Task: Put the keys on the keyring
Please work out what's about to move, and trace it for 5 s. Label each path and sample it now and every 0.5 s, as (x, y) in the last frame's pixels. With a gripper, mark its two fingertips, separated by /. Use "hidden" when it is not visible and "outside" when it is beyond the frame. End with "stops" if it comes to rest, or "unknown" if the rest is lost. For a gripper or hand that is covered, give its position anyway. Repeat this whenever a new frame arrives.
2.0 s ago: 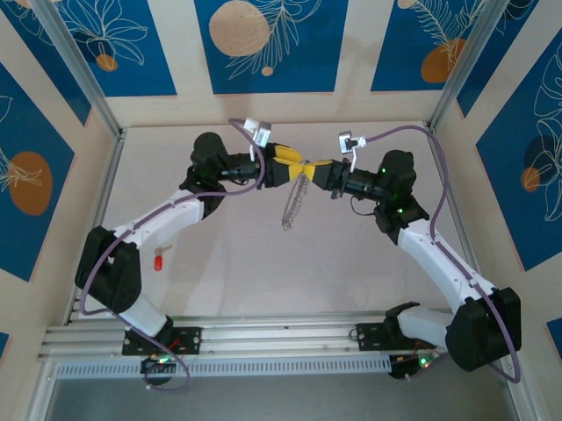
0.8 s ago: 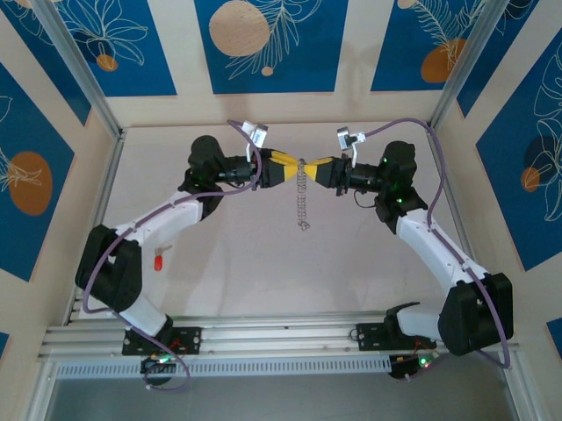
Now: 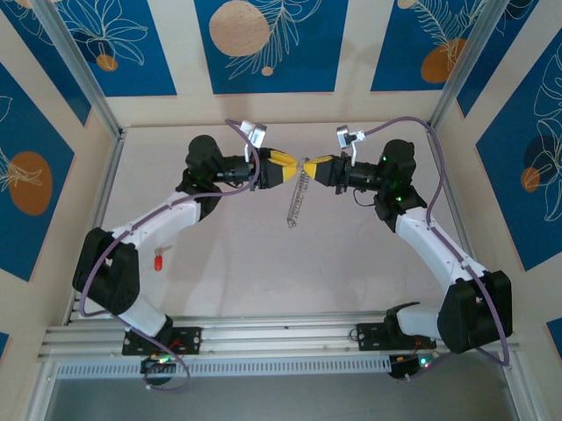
large metal keyring with clips: (299, 192) (298, 193) (298, 194) (297, 194) (297, 195) (295, 193) (285, 180) (265, 150) (241, 133) (229, 132) (219, 130)
robot's left gripper: (295, 163)/(295, 169) (296, 163)/(296, 168) (298, 163)/(297, 166) (299, 163)/(299, 163) (298, 166)/(298, 166) (296, 165)/(296, 165) (283, 154)/(283, 154) (254, 122)/(254, 122) (229, 102)/(230, 102) (218, 100)/(218, 100) (202, 95)/(202, 95)
robot's right gripper: (305, 166)/(305, 166) (304, 165)/(304, 165) (303, 165)/(303, 165) (302, 165)/(302, 165) (302, 165)/(302, 165) (320, 162)/(323, 157) (304, 199)/(310, 195) (250, 243)/(257, 237) (202, 239)/(208, 232) (167, 246)/(173, 236) (153, 261)/(158, 246)

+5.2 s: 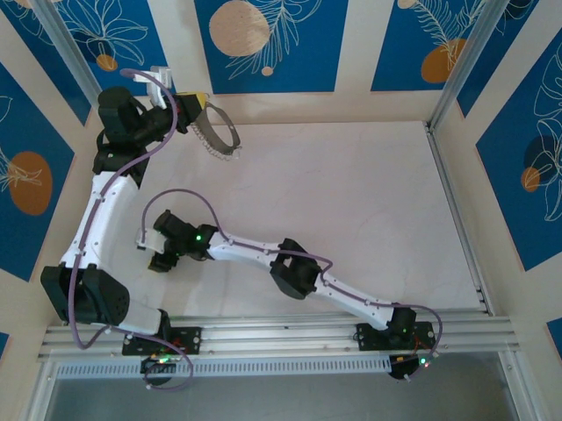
large metal keyring with clips: (215, 129) (216, 130) (220, 131) (223, 135) (244, 152) (268, 175) (276, 188) (283, 184) (287, 186) (294, 192) (296, 193)
key with red tag: hidden (171, 247) (201, 237) (243, 232) (278, 235) (310, 238) stops
robot's left gripper: (202, 95)/(202, 95) (202, 96)/(203, 96) (203, 97)/(203, 97) (206, 103)/(206, 103) (235, 121)/(235, 121) (265, 144)/(265, 144) (273, 159)/(273, 159) (278, 153)/(278, 153) (286, 154)/(286, 154) (294, 159)/(294, 159) (296, 160)/(296, 160)
robot's right gripper: (151, 265)/(155, 248) (166, 244)/(167, 241) (194, 233)/(194, 233) (241, 225)/(241, 225) (278, 228)/(278, 228) (307, 230)/(313, 228) (315, 183)/(326, 181) (299, 164)/(304, 160) (304, 166)/(306, 160) (303, 162)/(304, 156) (300, 161)/(301, 158)

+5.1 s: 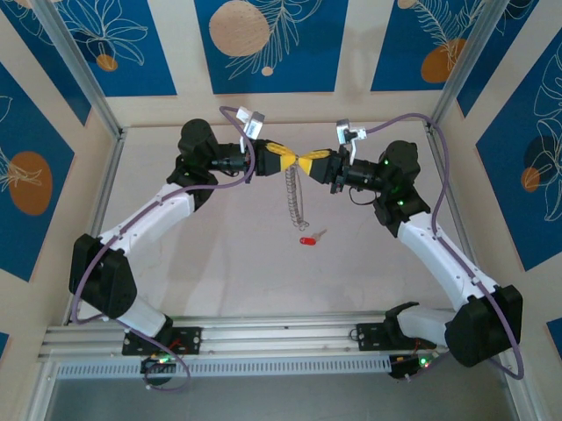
large metal keyring with clips: (296, 193) (297, 190) (298, 186) (293, 184) (287, 186) (292, 184) (295, 184) (294, 189) (294, 194) stops
robot's left gripper: (296, 159)/(296, 159) (297, 155)/(297, 156) (281, 144)/(285, 156) (286, 148)/(288, 154) (289, 148)/(289, 153) (289, 152)/(289, 155) (291, 154)/(291, 154) (294, 163)/(294, 163) (293, 170)/(293, 170) stops
robot's right gripper: (300, 160)/(300, 159) (302, 157)/(302, 157) (305, 155)/(305, 155) (299, 154)/(299, 153) (296, 152)/(296, 152) (297, 150)/(297, 150) (297, 150)/(297, 150) (321, 150)/(326, 144) (321, 174)/(323, 166) (307, 180)/(308, 172) (301, 177)/(302, 169)

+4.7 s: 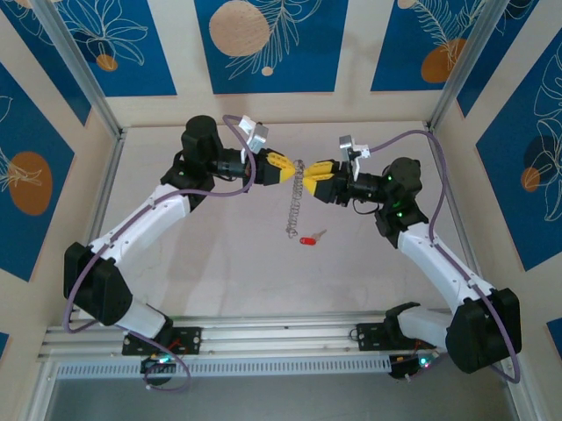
large metal keyring with clips: (296, 198) (295, 197) (293, 197) (299, 197) (297, 199) (294, 198) (292, 199) (293, 199) (293, 198) (297, 189) (299, 186)
robot's left gripper: (295, 171)/(295, 171) (295, 170)/(295, 170) (295, 169)/(295, 170) (295, 164)/(294, 168) (280, 149)/(282, 164) (287, 161)/(286, 173) (290, 164)/(288, 174) (292, 168)/(290, 174) (293, 165)/(291, 177) (285, 153)/(287, 162) (285, 151)/(285, 158)
robot's right gripper: (303, 180)/(304, 172) (302, 173)/(302, 166) (298, 172)/(298, 167) (298, 169)/(298, 169) (300, 172)/(300, 172) (298, 172)/(298, 171) (295, 172)/(295, 171) (294, 171)/(294, 170) (295, 167)/(295, 167) (298, 158)/(298, 158) (300, 157)/(300, 156)

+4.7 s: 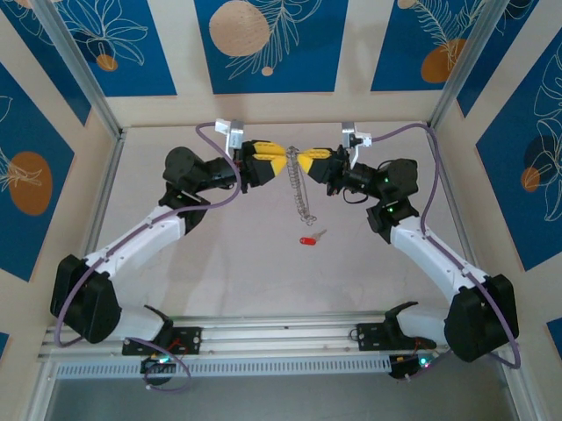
large metal keyring with clips: (299, 186) (299, 186) (297, 186) (296, 188) (289, 186) (294, 186) (305, 199) (303, 198) (306, 197) (309, 195) (311, 194)
robot's left gripper: (285, 151)/(286, 159) (287, 151)/(287, 158) (290, 153)/(290, 158) (294, 155)/(293, 160) (296, 157)/(295, 158) (298, 159)/(298, 159) (290, 165)/(290, 165) (289, 170)/(289, 170) (289, 169)/(289, 169) (298, 164)/(298, 164) (305, 159)/(305, 160)
robot's right gripper: (300, 156)/(300, 156) (301, 156)/(301, 156) (300, 156)/(300, 156) (297, 158)/(297, 158) (297, 159)/(297, 158) (300, 160)/(301, 154) (339, 170)/(343, 163) (334, 188)/(338, 186) (330, 187)/(334, 185) (321, 169)/(323, 165) (317, 169)/(318, 163)

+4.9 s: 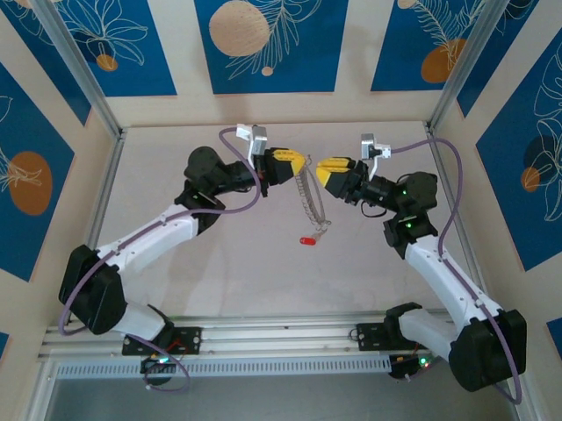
robot's left gripper: (304, 159)/(304, 159) (307, 159)/(307, 159) (308, 159)/(308, 159) (308, 157)/(308, 159) (295, 145)/(298, 158) (304, 154)/(303, 164) (305, 158)/(303, 164) (306, 159)/(304, 167) (307, 162)/(306, 166) (310, 166)/(310, 167) (311, 167)/(311, 167)

